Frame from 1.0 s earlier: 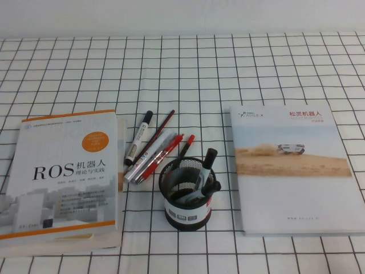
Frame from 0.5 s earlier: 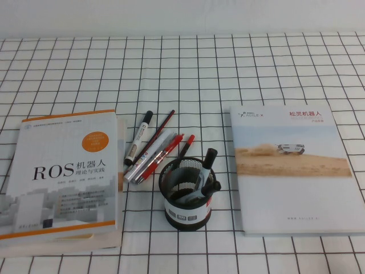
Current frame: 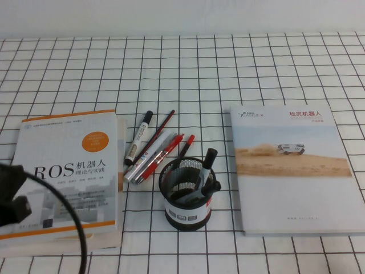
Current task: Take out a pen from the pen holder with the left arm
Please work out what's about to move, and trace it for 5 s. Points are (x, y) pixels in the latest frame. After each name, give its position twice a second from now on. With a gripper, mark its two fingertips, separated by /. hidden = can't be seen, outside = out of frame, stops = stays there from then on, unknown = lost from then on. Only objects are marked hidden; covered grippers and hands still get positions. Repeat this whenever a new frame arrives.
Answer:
white whiteboard marker with black cap: (202, 176) (202, 176) (202, 176) (202, 176) (202, 176) (202, 176) (202, 177) (199, 176) (183, 167) (156, 127) (149, 126)
grey marker with black cap: (197, 195) (197, 195) (197, 195) (197, 195) (197, 195) (197, 195) (197, 195) (195, 197) (175, 187) (191, 175) (198, 182)
black robot gripper: (1, 170)/(24, 169) (80, 159)/(104, 164) (148, 146)/(173, 157) (173, 135)/(199, 147) (191, 137)/(219, 147) (199, 140)/(226, 148) (203, 144)/(224, 150) (205, 144)/(220, 147) (189, 135)/(200, 139) (160, 96)/(170, 99) (158, 96)/(168, 100)

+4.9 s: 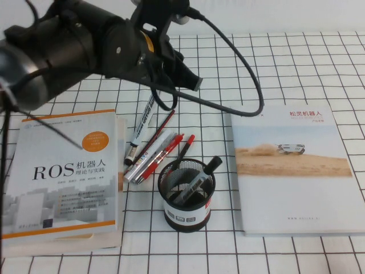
white whiteboard marker with black cap: (145, 120) (162, 149) (165, 153) (169, 156) stops
black robot gripper: (153, 90)/(163, 94) (177, 119)/(186, 124) (179, 124)/(189, 129) (182, 129)/(192, 134) (170, 109)/(186, 114) (123, 105)/(145, 106) (68, 154)/(100, 157) (54, 170)/(87, 170) outside outside outside

